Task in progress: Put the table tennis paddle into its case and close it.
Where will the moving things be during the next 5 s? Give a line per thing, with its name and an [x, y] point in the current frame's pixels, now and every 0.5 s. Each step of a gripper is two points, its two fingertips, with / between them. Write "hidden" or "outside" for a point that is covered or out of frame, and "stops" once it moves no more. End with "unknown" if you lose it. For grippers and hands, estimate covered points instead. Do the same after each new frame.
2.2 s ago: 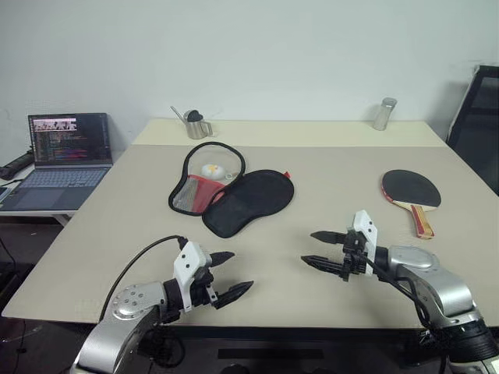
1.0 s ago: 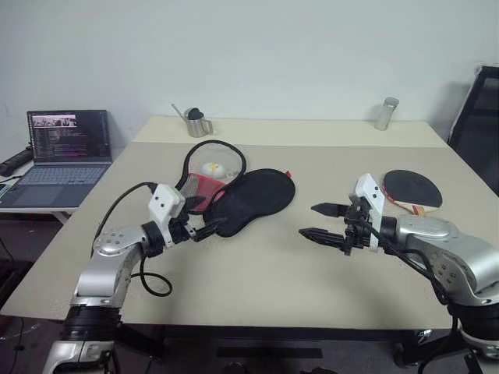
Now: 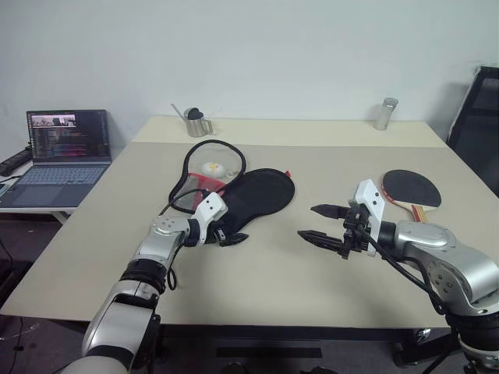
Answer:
black and red paddle case: [230, 191] [241, 191] [256, 191] [270, 191] [270, 191] [267, 192] [265, 191] [262, 191] [268, 195] [283, 199] [291, 200]
table tennis paddle: [412, 196] [412, 196] [412, 196] [412, 196] [410, 195] [408, 194] [405, 194] [402, 193] stops
white plush zipper charm: [213, 171] [220, 171] [227, 173] [234, 174] [233, 175] [231, 175] [229, 175] [226, 175] [230, 178] [242, 177] [249, 176]
left gripper: [237, 219]/[249, 235] [257, 217]/[268, 229] [281, 214]/[291, 222] [306, 211]/[314, 216] [269, 200]/[282, 210] [218, 187]/[237, 202] [207, 186]/[224, 204] [209, 187]/[224, 207] [226, 196]/[239, 218] [244, 199]/[254, 224] [251, 200]/[261, 224]
right gripper: [310, 208]/[297, 232] [317, 206]/[303, 230] [327, 204]/[312, 226] [336, 201]/[320, 223] [328, 200]/[313, 220] [315, 198]/[302, 216] [304, 202]/[293, 217] [295, 203]/[288, 218] [309, 212]/[304, 220] [332, 215]/[328, 220] [346, 206]/[338, 213]

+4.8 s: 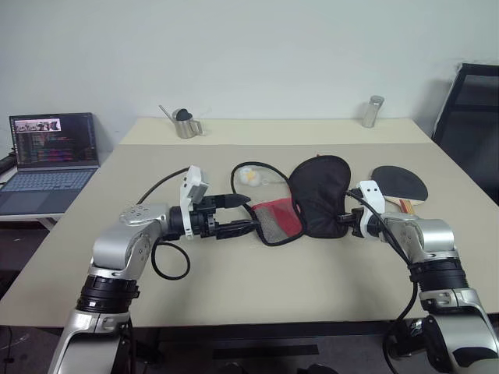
table tennis paddle: [402, 192] [400, 191] [397, 189] [397, 189] [391, 195] [395, 233] [391, 235] [388, 233] [398, 205] [365, 199] [332, 193]
left gripper: [251, 199]/[260, 224] [252, 200]/[262, 225] [253, 200]/[261, 225] [253, 201]/[263, 226] [254, 201]/[264, 227] [262, 208]/[270, 236] [267, 215]/[271, 248] [262, 217]/[266, 249] [253, 218]/[258, 250] stops
right gripper: [339, 216]/[335, 220] [361, 187]/[342, 200] [405, 191]/[388, 203] [402, 203]/[388, 210] [406, 210]/[395, 218] [421, 259]/[405, 266] [410, 254]/[390, 263] [408, 252]/[394, 257] [416, 221]/[404, 226] [380, 214]/[369, 219] [344, 207]/[334, 212]

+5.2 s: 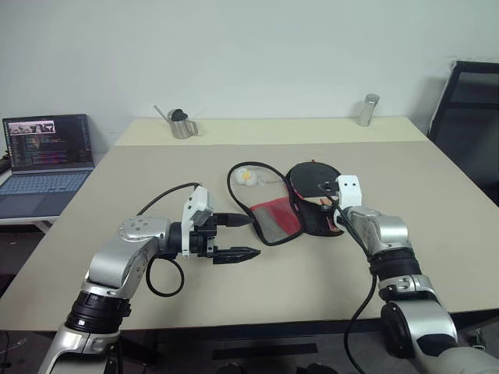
black and red paddle case: [290, 201] [290, 201] [290, 201] [291, 201] [298, 198] [317, 196] [322, 196] [317, 195] [314, 195] [310, 195] [292, 208]
table tennis paddle: [319, 190] [319, 190] [320, 191] [320, 191] [322, 191] [323, 191] [321, 190] [317, 190] [314, 190] [310, 189] [292, 202]
left gripper: [254, 221]/[261, 252] [249, 218]/[257, 248] [219, 202]/[233, 226] [228, 197]/[242, 219] [254, 190]/[266, 210] [298, 182]/[310, 199] [286, 179]/[300, 198] [258, 178]/[272, 200] [247, 178]/[261, 201] [235, 178]/[250, 202] [228, 203]/[238, 229]
right gripper: [330, 204]/[320, 209] [324, 195]/[308, 204] [332, 179]/[313, 198] [338, 185]/[322, 210] [347, 193]/[332, 221] [363, 197]/[344, 224] [367, 191]/[345, 209] [358, 189]/[338, 199] [344, 194]/[329, 201] [330, 199]/[320, 204] [308, 215]/[301, 219]

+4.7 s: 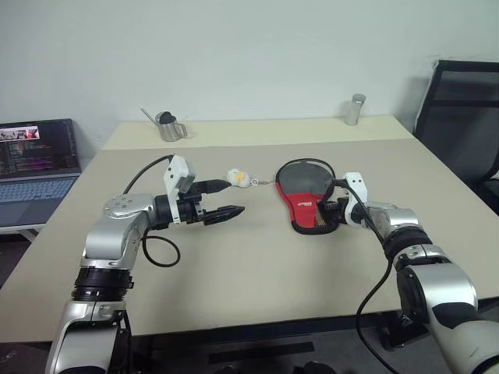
black and red paddle case: [308, 195] [281, 217] [270, 245] [271, 261] [271, 263] [271, 264] [273, 264] stops
table tennis paddle: [308, 189] [281, 210] [270, 236] [270, 251] [270, 252] [270, 253] [272, 254] stops
white plush zipper charm: [239, 178] [237, 177] [237, 188] [234, 197] [233, 198] [234, 198] [235, 197] [237, 195] stops
left gripper: [232, 184]/[245, 208] [225, 215]/[234, 244] [219, 235]/[223, 267] [216, 241]/[219, 274] [216, 240]/[220, 273] [207, 222]/[218, 249] [210, 201]/[226, 220] [229, 187]/[248, 200] [237, 199]/[253, 208] [241, 200]/[251, 205] [238, 200]/[245, 204]
right gripper: [325, 202]/[317, 206] [296, 224]/[290, 229] [285, 252]/[280, 257] [287, 268]/[281, 273] [297, 262]/[279, 268] [287, 240]/[265, 257] [268, 233]/[249, 256] [266, 235]/[247, 255] [266, 235]/[247, 253] [267, 232]/[249, 249] [270, 231]/[255, 246]

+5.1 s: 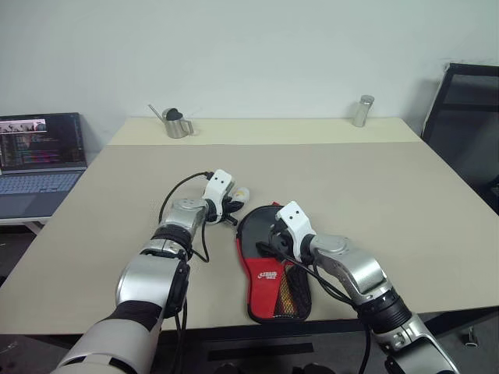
black and red paddle case: [274, 263] [274, 263] [276, 262] [281, 262] [281, 262] [279, 263] [277, 263] [279, 263] [276, 263] [267, 264] [258, 267]
table tennis paddle: [274, 252] [274, 252] [276, 252] [281, 252] [281, 252] [280, 253] [278, 252] [280, 252] [277, 253] [268, 254] [258, 256]
white plush zipper charm: [239, 197] [264, 185] hidden hidden hidden hidden hidden [293, 193] [289, 193] [280, 193] [264, 194]
left gripper: [238, 199]/[244, 204] [260, 187]/[264, 192] [278, 191]/[281, 196] [294, 196]/[296, 200] [293, 196]/[296, 201] [289, 197]/[292, 204] [266, 191]/[274, 203] [229, 195]/[242, 215] [214, 194]/[232, 217] [218, 194]/[235, 218] [222, 196]/[238, 221]
right gripper: [271, 231]/[256, 245] [271, 232]/[257, 247] [271, 233]/[257, 248] [271, 234]/[255, 249] [270, 234]/[254, 249] [272, 237]/[257, 254] [283, 234]/[268, 251] [300, 220]/[286, 230] [306, 215]/[299, 220] [297, 214]/[291, 220] [283, 215]/[277, 221]

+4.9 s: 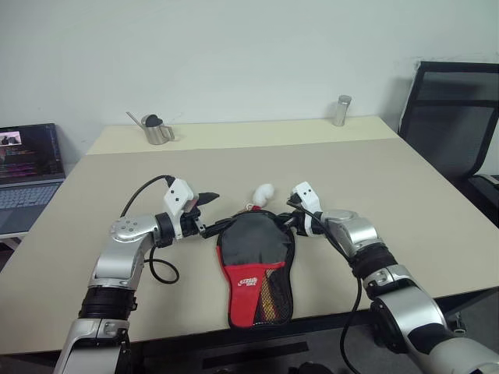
black and red paddle case: [257, 266] [261, 267] [261, 267] [261, 267] [260, 269] [259, 270] [259, 270] [263, 269] [267, 269] [270, 270] [272, 270]
table tennis paddle: [257, 256] [261, 257] [261, 257] [261, 257] [260, 259] [259, 259] [259, 259] [263, 259] [267, 259] [270, 260] [272, 260]
white plush zipper charm: [264, 194] [266, 195] [265, 195] [265, 195] [264, 195] [263, 196] [264, 196] [287, 194] [318, 205] [335, 222] [344, 238]
left gripper: [220, 195]/[236, 219] [228, 203]/[243, 228] [236, 220]/[249, 248] [237, 228]/[249, 258] [236, 232]/[248, 262] [236, 234]/[248, 263] [252, 230]/[264, 257] [254, 229]/[267, 256] [259, 228]/[271, 254] [266, 230]/[277, 257] [276, 237]/[284, 265]
right gripper: [281, 215]/[276, 221] [291, 213]/[280, 222] [288, 190]/[269, 198] [276, 183]/[260, 191] [265, 188]/[252, 195] [260, 195]/[253, 201] [261, 196]/[255, 202] [285, 190]/[277, 200] [317, 200]/[311, 214] [337, 216]/[332, 233] [347, 231]/[342, 248]

